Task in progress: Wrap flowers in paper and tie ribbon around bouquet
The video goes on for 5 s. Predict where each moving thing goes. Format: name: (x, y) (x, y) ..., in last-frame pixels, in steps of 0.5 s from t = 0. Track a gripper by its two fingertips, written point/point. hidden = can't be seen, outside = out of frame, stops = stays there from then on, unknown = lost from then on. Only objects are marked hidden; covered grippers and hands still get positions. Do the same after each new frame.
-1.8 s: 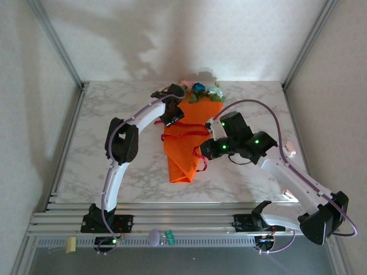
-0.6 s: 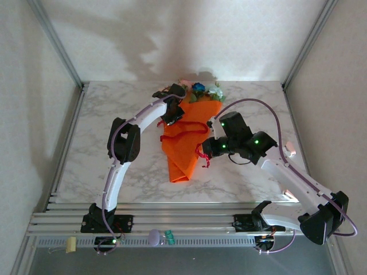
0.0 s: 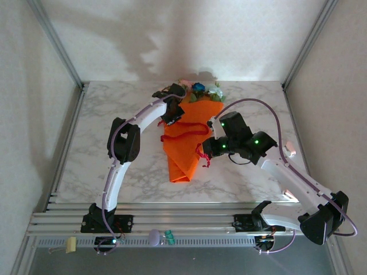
red ribbon: (187, 135) (186, 134) (186, 134) (187, 134) (189, 130) (192, 126) (190, 126) (188, 126) stops
robot's left gripper: (176, 121)/(177, 120) (175, 109)/(176, 108) (183, 114)/(189, 110) (171, 135)/(176, 129) (173, 139)/(176, 133) (174, 134)/(174, 134) (174, 134)/(174, 134) (171, 132)/(173, 127) (175, 139)/(176, 132) (177, 132)/(177, 132) (176, 133)/(176, 133)
robot's right gripper: (203, 147)/(203, 147) (203, 148)/(204, 148) (204, 149)/(205, 149) (203, 145)/(203, 145) (192, 116)/(192, 116) (197, 97)/(198, 97) (181, 95)/(181, 95) (179, 102)/(180, 102) (181, 104)/(182, 104) (182, 103)/(182, 103) (180, 111)/(180, 111)

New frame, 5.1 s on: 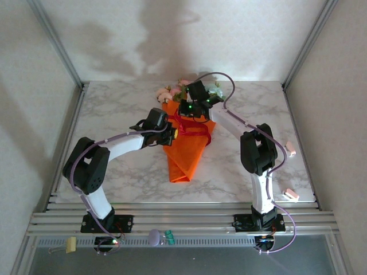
robot's left gripper: (176, 133)/(176, 133) (177, 132)/(177, 132) (177, 129)/(177, 129) (177, 129)/(177, 129) (178, 130)/(178, 130) (180, 127)/(180, 127) (176, 128)/(180, 120) (172, 126)/(176, 119) (170, 140)/(175, 136) (171, 138)/(175, 135) (173, 138)/(173, 138)
robot's right gripper: (180, 111)/(181, 111) (182, 127)/(182, 127) (184, 126)/(184, 126) (180, 138)/(180, 138) (183, 134)/(188, 135) (189, 133)/(193, 133) (184, 138)/(191, 136) (189, 135)/(191, 134) (191, 134)/(192, 134) (191, 134)/(191, 134) (195, 130)/(197, 130)

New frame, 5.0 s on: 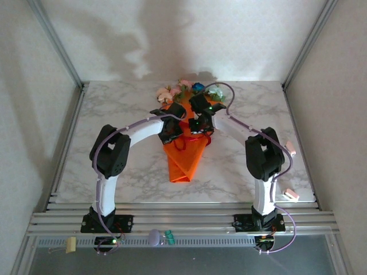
robot's left gripper: (174, 138)/(174, 138) (170, 145)/(170, 145) (169, 151)/(169, 151) (170, 151)/(170, 151) (170, 151)/(170, 151) (170, 150)/(170, 150) (170, 150)/(170, 150) (170, 150)/(170, 150) (170, 150)/(170, 150) (170, 150)/(170, 150) (167, 150)/(167, 150)
robot's right gripper: (195, 130)/(197, 130) (203, 123)/(208, 123) (192, 123)/(200, 122) (193, 125)/(200, 123) (197, 128)/(199, 127) (194, 131)/(201, 129) (192, 130)/(200, 128) (185, 128)/(195, 125) (188, 133)/(196, 130) (196, 128)/(199, 127) (205, 123)/(205, 123)

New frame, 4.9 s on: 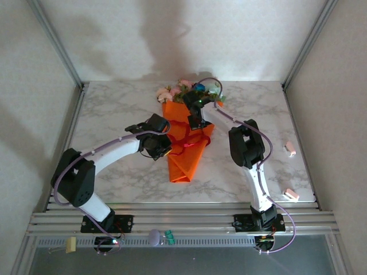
bouquet in orange paper: (188, 127) (188, 127) (187, 125) (186, 122) (185, 121) (186, 119) (186, 120) (187, 123) stops
robot's left gripper: (169, 151)/(169, 151) (150, 149)/(150, 149) (135, 131)/(135, 131) (128, 118)/(128, 118) (116, 127)/(116, 127) (110, 141)/(110, 141) (105, 144)/(105, 144) (108, 149)/(110, 144) (143, 149)/(145, 137) (164, 150)/(164, 139) (170, 143)/(170, 141)
robot's right gripper: (201, 125)/(201, 125) (218, 120)/(218, 120) (227, 117)/(227, 117) (237, 119)/(237, 119) (253, 132)/(253, 132) (263, 136)/(263, 136) (266, 136)/(266, 136) (262, 134)/(264, 136) (238, 134)/(244, 142) (208, 134)/(210, 144) (205, 138)/(205, 141)

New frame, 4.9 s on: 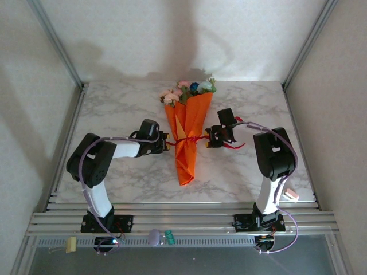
red ribbon: (187, 139) (185, 139) (184, 138) (184, 138) (185, 138) (186, 136) (189, 136) (190, 136) (191, 137) (198, 136) (201, 136)
robot's left gripper: (169, 144)/(169, 139) (158, 133)/(158, 133) (150, 135)/(150, 135) (157, 133)/(157, 133) (163, 133)/(163, 133) (150, 134)/(150, 134) (143, 135)/(143, 135) (132, 136)/(132, 136) (134, 130)/(134, 130) (171, 111)/(171, 111) (205, 104)/(205, 104)
robot's right gripper: (205, 136)/(206, 143) (214, 138)/(214, 139) (221, 138)/(221, 138) (221, 136)/(221, 139) (202, 137)/(202, 148) (206, 134)/(206, 134) (215, 131)/(214, 131) (216, 134)/(216, 135) (216, 138)/(216, 139) (217, 132)/(221, 141) (217, 120)/(224, 125)

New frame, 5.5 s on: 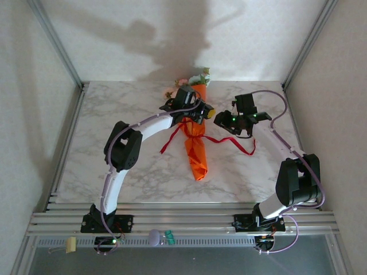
robot's left gripper: (215, 112)/(215, 112) (215, 117)/(218, 109) (210, 121)/(215, 112) (202, 109)/(208, 102) (194, 122)/(200, 118) (191, 123)/(197, 119) (190, 120)/(196, 115) (189, 121)/(195, 116) (186, 122)/(192, 117) (184, 118)/(191, 111) (192, 120)/(199, 113)
robot's right gripper: (216, 122)/(223, 126) (219, 123)/(226, 128) (217, 120)/(222, 127) (247, 135)/(251, 141) (237, 142)/(244, 144) (233, 145)/(242, 145) (235, 144)/(235, 144) (236, 135)/(237, 135) (211, 133)/(212, 133) (197, 126)/(197, 125) (197, 124)/(197, 124)

